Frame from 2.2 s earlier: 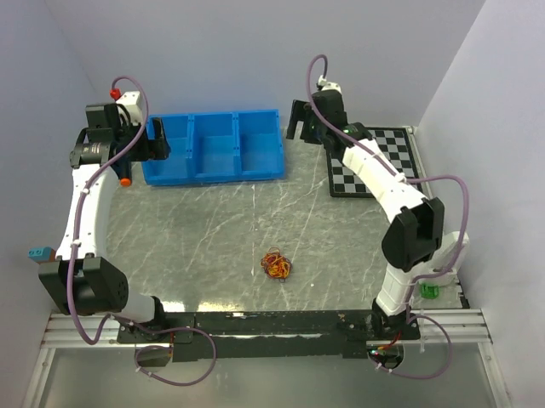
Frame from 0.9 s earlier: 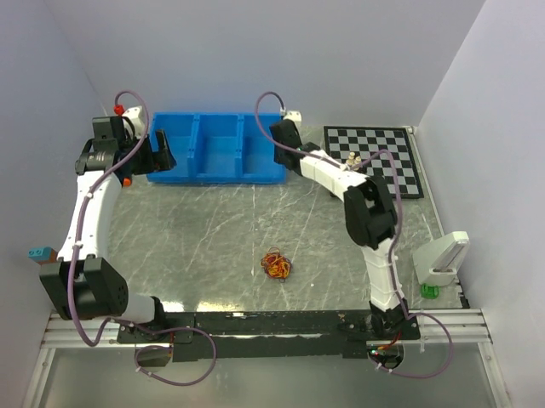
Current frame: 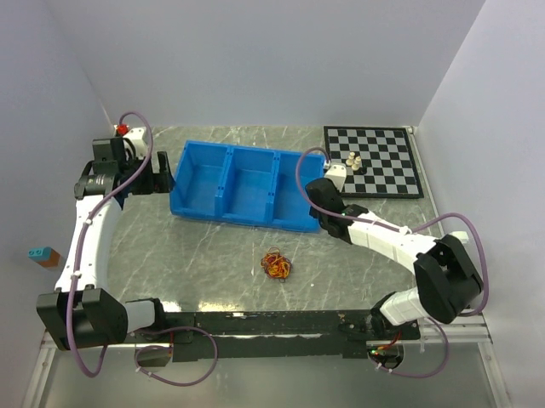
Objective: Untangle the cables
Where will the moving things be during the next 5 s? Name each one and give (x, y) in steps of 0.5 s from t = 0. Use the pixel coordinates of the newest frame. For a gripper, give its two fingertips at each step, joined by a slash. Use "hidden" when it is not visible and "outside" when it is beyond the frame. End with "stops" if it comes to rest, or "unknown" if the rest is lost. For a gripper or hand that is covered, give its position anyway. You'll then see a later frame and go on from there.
blue three-compartment bin: (248, 185) (244, 193) stops
thin red cable: (275, 264) (275, 264) (275, 264) (271, 264) (266, 263) (265, 262) (265, 262) (265, 262) (265, 264) (261, 263) (255, 259)
thin red cable: (276, 265) (276, 265) (276, 265) (272, 265) (266, 264) (265, 263) (265, 263) (265, 263) (266, 266) (263, 265) (260, 263)
thin yellow cable: (276, 266) (276, 266) (276, 266) (272, 266) (266, 266) (264, 264) (265, 265) (266, 266) (265, 268) (262, 268) (260, 265)
thin yellow cable: (276, 266) (276, 266) (276, 266) (272, 266) (266, 266) (264, 264) (265, 265) (266, 266) (265, 268) (262, 268) (260, 265)
thin dark purple cable: (277, 267) (277, 267) (277, 267) (273, 267) (267, 266) (266, 264) stops
robot's left gripper: (145, 185)/(174, 184) (146, 187)/(175, 188) (151, 191)/(179, 193) (176, 204)/(199, 215) (193, 216)/(212, 234) (216, 225)/(232, 245) (247, 251)/(254, 269) (258, 252)/(261, 264) (262, 261)/(262, 261) (256, 263)/(256, 263) (227, 242)/(227, 242)
robot's right gripper: (318, 204)/(320, 205) (317, 206)/(319, 205) (303, 218)/(327, 216) (284, 274)/(302, 268) (257, 285)/(267, 279) (275, 271)/(288, 266) (287, 272)/(298, 270) (284, 273)/(292, 272) (274, 272)/(283, 271) (273, 269)/(273, 269) (283, 269)/(283, 269)

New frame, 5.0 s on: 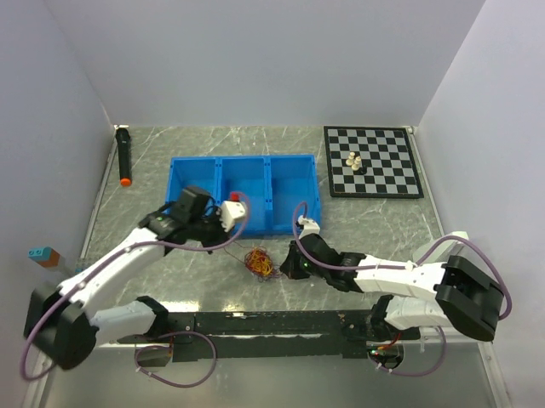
thin red cable: (255, 259) (243, 250) (215, 218) (155, 176) (86, 136) (168, 171) (183, 175) (188, 179) (191, 181) hidden (192, 196)
thin red cable: (260, 263) (268, 267) stops
thin yellow cable: (260, 264) (271, 268) (272, 264) (270, 263) (271, 266) stops
thin yellow cable: (260, 264) (271, 268) (273, 266) (271, 265) (272, 269) stops
thin dark purple cable: (262, 265) (272, 271) (275, 269) (274, 269) (272, 271) stops
robot's left gripper: (229, 243)/(229, 243) (204, 238)/(204, 238) (158, 172)/(158, 172) (75, 117)/(75, 117) (39, 106)/(39, 106) (131, 135)/(131, 135) (161, 142)/(161, 142) (169, 133)/(169, 133) (170, 143)/(172, 143) (193, 166)/(219, 185) (243, 236)/(252, 262)
robot's right gripper: (282, 268)/(282, 268) (300, 277)/(300, 277) (305, 279)/(305, 279) (305, 279)/(305, 279) (305, 279)/(305, 279) (302, 283)/(302, 283) (299, 286)/(299, 286) stops

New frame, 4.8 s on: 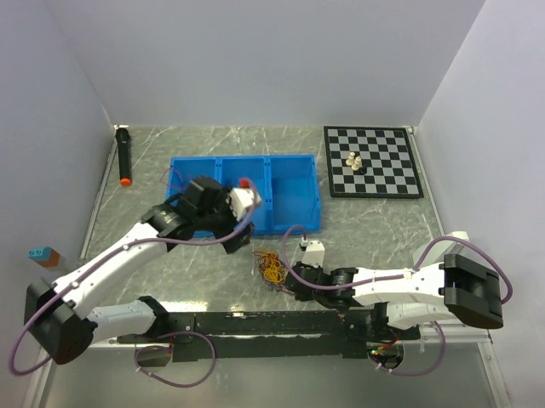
thin red cable: (271, 269) (270, 269) (270, 269) (270, 269) (270, 269) (270, 269) (270, 269) (270, 269) (270, 269) (270, 269) (258, 256)
robot's left gripper: (236, 218)/(249, 243) (206, 191)/(227, 210) (142, 175)/(169, 180) (148, 182)/(171, 183) (166, 179)/(169, 179) (186, 179)/(186, 179) (187, 181)/(200, 184) (245, 229)/(252, 253) (257, 243)/(259, 263) (260, 253)/(260, 253) (242, 232)/(242, 232)

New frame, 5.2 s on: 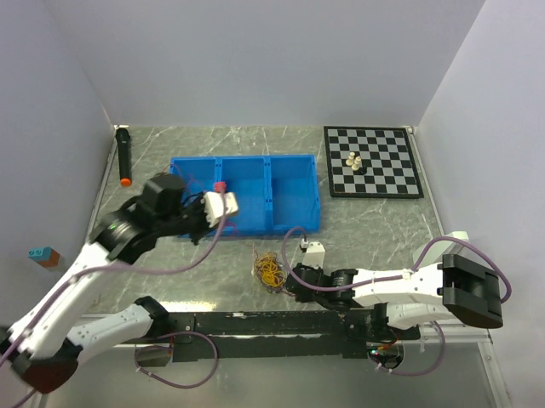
thin red cable: (255, 252) (195, 217) (155, 194) (159, 198) (192, 221) (188, 222) (184, 221) (180, 221) (179, 220) (166, 204) (133, 181)
thin yellow cable: (269, 270) (266, 270) (259, 269) (243, 269) (216, 274) (212, 275) (209, 276) (207, 277) (215, 282) (245, 293) (268, 296)
thin yellow cable: (269, 272) (264, 270) (256, 269) (240, 271) (214, 276) (210, 277) (207, 279) (205, 280) (212, 284) (240, 292) (248, 290)
thin dark purple cable: (270, 275) (263, 276) (256, 278) (244, 280) (216, 283) (213, 284) (210, 284) (207, 285) (212, 289) (235, 295) (236, 283)
robot's left gripper: (225, 223)/(225, 223) (144, 163)/(144, 163) outside (102, 129)/(102, 129) (148, 168)/(148, 168) (139, 173)/(139, 173) (134, 172)/(134, 172) (127, 169)/(127, 169) (126, 168)/(126, 168) (82, 113)/(82, 113) outside
robot's right gripper: (297, 289)/(297, 289) (294, 287)/(294, 287) (291, 286)/(291, 286) (281, 285)/(301, 281) (245, 278)/(263, 266) (214, 274)/(225, 262) (209, 273)/(212, 270) (208, 276)/(219, 264) (212, 277)/(212, 277) (255, 297)/(255, 297) (277, 297)/(277, 297)

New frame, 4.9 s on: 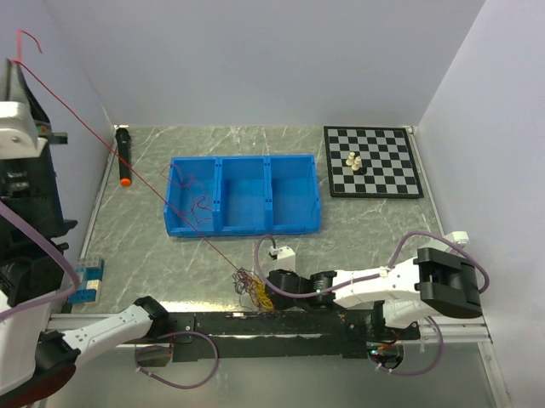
thin red cable: (135, 172) (129, 203) (116, 198) (78, 158) (112, 156) (191, 200) (195, 202) (194, 204) (193, 206) (164, 186) (124, 199)
thin yellow cable: (264, 297) (278, 295) (283, 294) (282, 293) (282, 292) (282, 292) (280, 290) (280, 289) (279, 287) (279, 287) (298, 290)
thin yellow cable: (258, 292) (224, 283) (193, 272) (117, 257) (160, 263) (240, 275) (244, 279) (247, 279) (248, 280) (246, 284) (264, 289)
thin dark purple cable: (248, 286) (206, 274) (183, 263) (128, 248) (162, 249) (228, 268) (231, 269) (229, 269) (226, 269) (233, 269) (254, 280)
robot's left gripper: (16, 55)/(16, 55) outside outside outside (48, 39)/(48, 39) (151, 105)/(151, 105) (147, 110)/(147, 110) (149, 114)/(149, 114) (145, 120)/(145, 120) (82, 87)/(82, 87) outside
robot's right gripper: (272, 298)/(272, 298) (285, 297)/(285, 297) (295, 296)/(295, 296) (268, 280)/(285, 273) (244, 274)/(263, 261) (242, 287)/(260, 274) (246, 270)/(263, 260) (239, 276)/(252, 266) (233, 269)/(240, 264) (245, 274)/(245, 274) (271, 286)/(271, 286)

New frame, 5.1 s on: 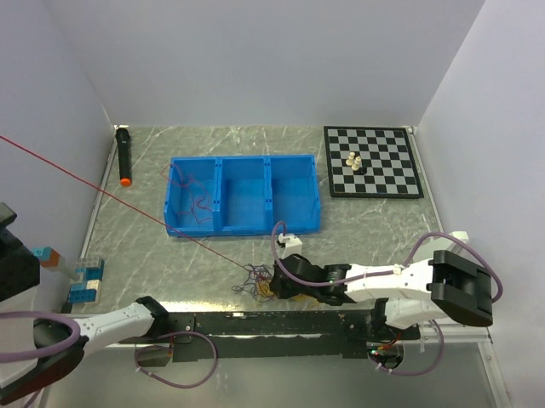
thin red cable: (119, 201) (101, 200) (54, 177) (120, 148) (157, 148) (136, 155) (147, 149) (159, 144) (175, 137) (175, 166) (191, 185)
thin yellow cable: (300, 291) (305, 289) (305, 289) (305, 289) (307, 288) stops
robot's left gripper: outside outside outside outside outside outside outside outside (118, 27)/(118, 27) (138, 78)/(138, 78) (169, 146)/(169, 146)
robot's right gripper: (271, 286)/(271, 286) (281, 292)/(281, 292) (280, 293)/(280, 293) (279, 295)/(279, 295) stops

